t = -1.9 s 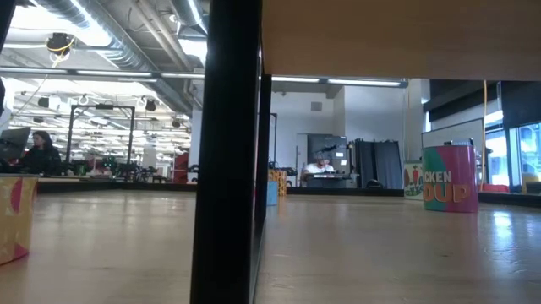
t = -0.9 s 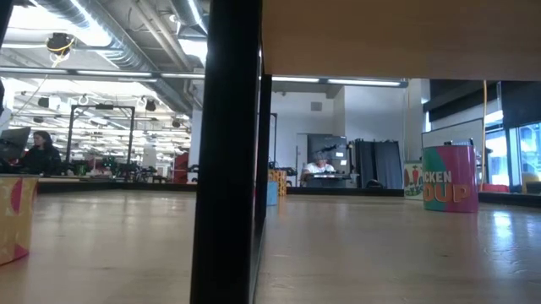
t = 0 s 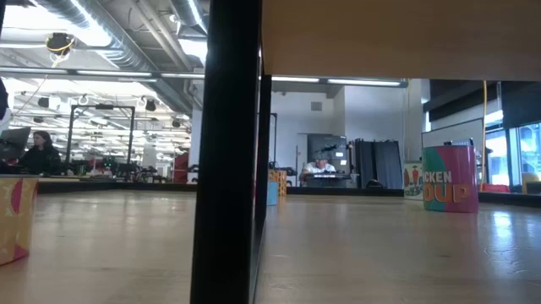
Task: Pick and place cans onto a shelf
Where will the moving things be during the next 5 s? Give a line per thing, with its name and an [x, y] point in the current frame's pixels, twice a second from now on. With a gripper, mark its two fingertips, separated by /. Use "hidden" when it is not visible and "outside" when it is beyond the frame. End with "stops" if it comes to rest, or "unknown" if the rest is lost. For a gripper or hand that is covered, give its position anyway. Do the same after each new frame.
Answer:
pink and teal chicken soup can: [451, 178] [451, 178] [451, 178] [451, 178] [451, 178] [452, 178] [453, 178] [444, 173] [423, 160] hidden hidden
robot's left gripper: [225, 6]/[225, 6] [195, 12]/[195, 12] [187, 4]/[187, 4] [189, 15]/[189, 15] [201, 6]/[201, 6] stops
robot's right gripper: outside outside [434, 27]/[434, 27] [430, 77]/[435, 80] [433, 112]/[437, 114] [445, 142]/[446, 143] [435, 146]/[435, 147] [447, 166]/[448, 167] [423, 150]/[423, 151] [395, 59]/[395, 60] outside

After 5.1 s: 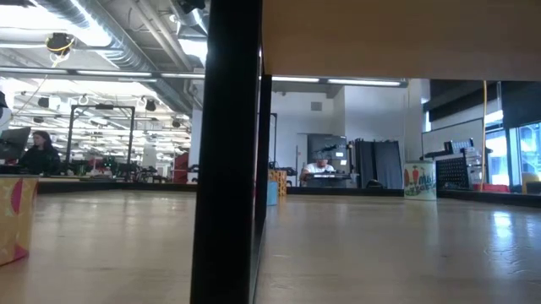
robot's left gripper: [203, 8]/[203, 8] [204, 1]/[204, 1] outside outside outside outside outside outside [217, 26]/[217, 26] [219, 38]/[219, 38] [218, 42]/[218, 42]
robot's right gripper: outside outside outside outside outside outside outside [368, 19]/[369, 22] [392, 77]/[395, 77] [394, 111]/[398, 111] [404, 127]/[406, 127]

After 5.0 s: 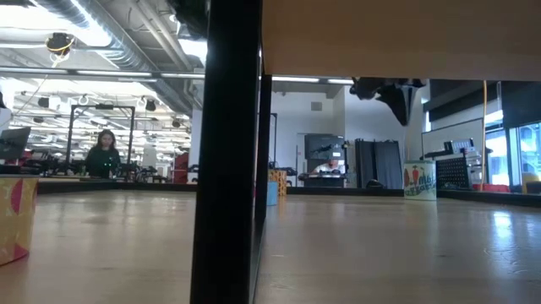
pale green vegetable can: [420, 180] [420, 180] [420, 180] [420, 180] [421, 180] [409, 161] [391, 133] hidden hidden hidden hidden
robot's left gripper: [218, 42]/[218, 42] [220, 41]/[220, 41] [223, 40]/[223, 40] [223, 40]/[223, 40] [224, 39]/[224, 39] [225, 38]/[225, 38] [224, 38]/[224, 38] [215, 25]/[215, 25] [216, 16]/[216, 16] stops
robot's right gripper: [404, 127]/[406, 127] [406, 148]/[410, 147] [408, 157]/[412, 155] [406, 159]/[411, 157] [418, 173]/[421, 171] [409, 157]/[410, 157] [361, 85]/[361, 85] [351, 11]/[350, 12] outside outside outside

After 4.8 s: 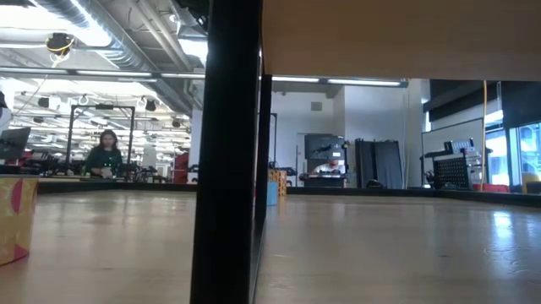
robot's left gripper: [218, 14]/[218, 14] [218, 14]/[218, 14] [218, 14]/[218, 14] [218, 14]/[218, 14] [215, 15]/[215, 15] [211, 16]/[211, 16] [210, 16]/[210, 16] [210, 16]/[210, 16] [210, 16]/[210, 16] [199, 16]/[199, 16] outside
robot's right gripper: outside outside outside [394, 1]/[394, 1] [390, 7]/[390, 7] outside [454, 37]/[454, 37] [427, 25]/[427, 25] [416, 0]/[416, 0] outside outside

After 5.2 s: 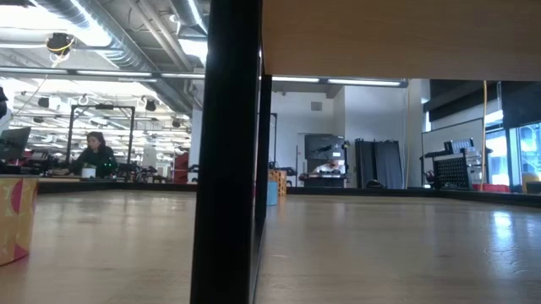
robot's left gripper: outside outside outside outside outside outside outside outside outside [30, 63]/[30, 63] [191, 45]/[191, 45]

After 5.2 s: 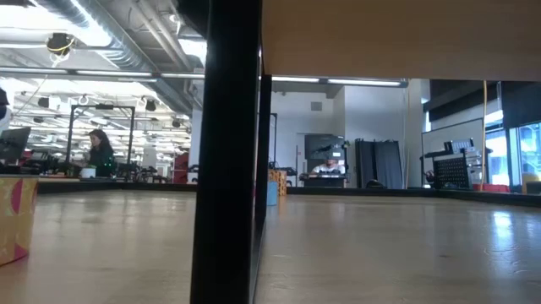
orange-red patterned can: hidden hidden [280, 154] [282, 181] stops
robot's left gripper: [221, 49]/[221, 49] [275, 95]/[275, 95] [276, 153]/[276, 153] [278, 163]/[277, 162] [281, 139]/[280, 139] [265, 39]/[265, 39] [196, 27]/[196, 27] [195, 22]/[195, 22] [195, 22]/[195, 22] [195, 28]/[195, 28] [195, 28]/[195, 28]
robot's right gripper: outside [368, 6]/[369, 6] [370, 19]/[371, 19] [371, 21]/[372, 21] [371, 20]/[371, 20] [355, 26]/[355, 26] [333, 70]/[333, 70] [301, 104]/[301, 104] [297, 129]/[292, 128] [289, 155]/[284, 154] [288, 178]/[283, 177]

